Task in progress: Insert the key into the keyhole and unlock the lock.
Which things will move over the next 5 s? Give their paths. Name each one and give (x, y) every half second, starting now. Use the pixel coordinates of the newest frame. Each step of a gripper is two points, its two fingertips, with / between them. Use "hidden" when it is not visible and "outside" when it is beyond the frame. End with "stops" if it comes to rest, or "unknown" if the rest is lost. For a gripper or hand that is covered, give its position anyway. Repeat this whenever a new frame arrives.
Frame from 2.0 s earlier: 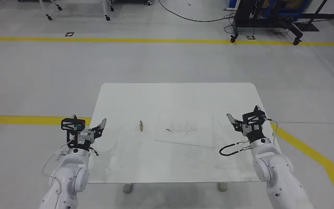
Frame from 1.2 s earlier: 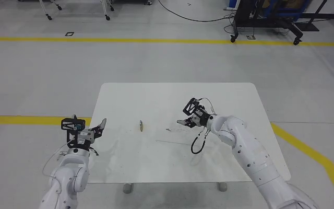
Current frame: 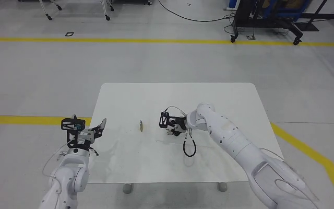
small silver key: (169, 130) (168, 130) (164, 122) (163, 122) (168, 124) (170, 126) (171, 125) (173, 123) (176, 120) (175, 115) (172, 113)
robot's left gripper: (76, 116)/(109, 120) (76, 116)/(109, 120) (76, 116)/(109, 120) (81, 111)/(113, 118) (117, 100)/(145, 119) (135, 95)/(159, 116) (145, 103)/(166, 122) (146, 106)/(165, 124) (137, 97)/(161, 113) (142, 95)/(160, 101) (146, 97)/(143, 91)
robot's right gripper: (167, 135)/(169, 125) (165, 130)/(165, 129) (163, 124)/(163, 123) (162, 124)/(162, 124) (165, 125)/(165, 124) (168, 125)/(168, 125) (169, 126)/(169, 126) (171, 123)/(171, 122) (174, 119)/(174, 119) (172, 113)/(172, 113) (174, 107)/(174, 107)

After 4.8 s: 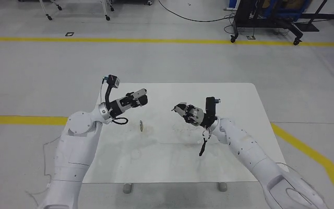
small silver key: (174, 109) (169, 118) (167, 112) (165, 109) (164, 108) (163, 108) (162, 106) (158, 110) (157, 116) (160, 121) (162, 126)
robot's left gripper: (146, 96)/(144, 90) (147, 99)/(153, 99) (156, 107)/(161, 109) (161, 109)/(163, 109) (163, 109)/(164, 110) (163, 110)/(164, 110) (162, 107)/(162, 107) (158, 107)/(158, 107) (160, 126)/(160, 126) (160, 128)/(160, 128) (162, 128)/(162, 128)
robot's right gripper: (174, 107)/(174, 107) (169, 114)/(169, 114) (169, 102)/(169, 102) (165, 104)/(165, 104) (163, 105)/(163, 105) (163, 106)/(163, 106) (169, 107)/(164, 107) (171, 105)/(167, 104) (171, 115)/(175, 114) (165, 125)/(166, 124) (162, 127)/(163, 126)

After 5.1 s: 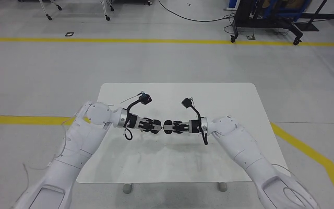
small silver key: (163, 127) (166, 121) (191, 104) (191, 104) (191, 104) (191, 104) (191, 104) (191, 104) (184, 100) (176, 96) (170, 93)
brass padlock: (141, 126) (141, 126) (141, 126) (141, 126) (141, 126) (141, 126) (141, 126) (140, 126) (147, 120) (155, 114) (160, 109)
robot's left gripper: (162, 128)/(162, 128) (158, 122)/(163, 124) (149, 113)/(157, 114) (119, 107)/(145, 115) (130, 119)/(153, 127) (137, 122)/(148, 126) (142, 124)/(143, 124) (141, 123)/(142, 123) (151, 109)/(151, 109) (154, 104)/(154, 104) (159, 108)/(159, 108)
robot's right gripper: (162, 127)/(162, 127) (168, 120)/(168, 120) (192, 104)/(192, 104) (192, 104)/(192, 104) (192, 104)/(192, 104) (192, 104)/(192, 104) (192, 104)/(192, 104) (192, 104)/(192, 104) (192, 104)/(192, 104) (188, 99)/(188, 99) (169, 91)/(169, 91)

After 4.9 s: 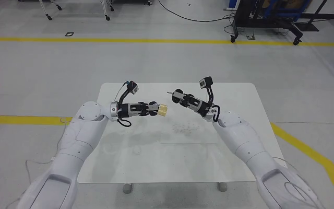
small silver key: (171, 93) (169, 94) (168, 95) (166, 97) (170, 101) (173, 106) (171, 110) (166, 113) (163, 115) (162, 117) (161, 117)
brass padlock: (160, 110) (158, 108) (156, 106) (153, 104) (156, 108) (159, 111) stops
robot's left gripper: (159, 107)/(159, 107) (154, 104)/(154, 103) (148, 99)/(148, 99) (157, 100)/(157, 100) (161, 106)/(161, 105) (167, 109)/(167, 108) (162, 110)/(162, 110) stops
robot's right gripper: (172, 93)/(172, 93) (159, 96)/(159, 97) (162, 97)/(162, 97) (168, 97)/(168, 97) (169, 96)/(169, 96) (174, 108)/(174, 108) (172, 110)/(172, 109) (167, 114)/(167, 113) (165, 114)/(165, 114) (162, 117)/(162, 117) (162, 117)/(162, 117)

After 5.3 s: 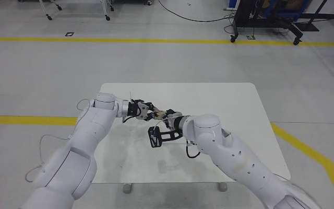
robot's left gripper: (164, 113)/(164, 112) (163, 112)/(163, 112) (164, 114)/(164, 114) (165, 116)/(165, 115) (165, 116)/(165, 116) (165, 116)/(165, 116) (165, 117)/(165, 116) (165, 116)/(165, 116) (164, 111)/(164, 111) (165, 109)/(165, 108) (165, 105)/(165, 105)
robot's right gripper: (161, 117)/(161, 117) (157, 120)/(157, 120) (161, 125)/(160, 125) (162, 122)/(162, 122) (161, 121)/(161, 121) (162, 121)/(162, 121) (162, 120)/(162, 120) (161, 122)/(160, 118) (165, 138)/(159, 103) (162, 145)/(158, 109) (160, 134)/(159, 127)

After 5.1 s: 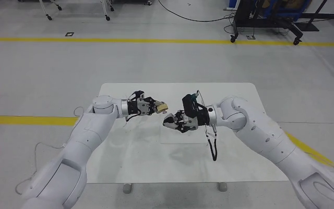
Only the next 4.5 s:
small silver key: (164, 111) (162, 110) (160, 109) (157, 105) (155, 101) (156, 101) (157, 102) (157, 101) (158, 102) (160, 106)
brass padlock: (161, 107) (159, 106) (157, 104) (154, 101) (152, 96) (152, 97) (154, 98) (153, 97) (152, 98) (154, 101)
robot's left gripper: (165, 104)/(165, 104) (164, 104)/(164, 103) (163, 104)/(163, 104) (159, 97)/(159, 97) (154, 92)/(154, 92) (155, 93)/(155, 93) (156, 95)/(156, 94) (155, 92)/(155, 92) (155, 92)/(155, 92) (162, 104)/(162, 104)
robot's right gripper: (163, 126)/(162, 125) (163, 117)/(163, 117) (161, 112)/(161, 112) (163, 125)/(163, 101) (155, 112)/(167, 89) (157, 106)/(160, 97) (157, 102)/(157, 102) (157, 101)/(157, 101) (157, 107)/(160, 99) (192, 102)/(206, 77)

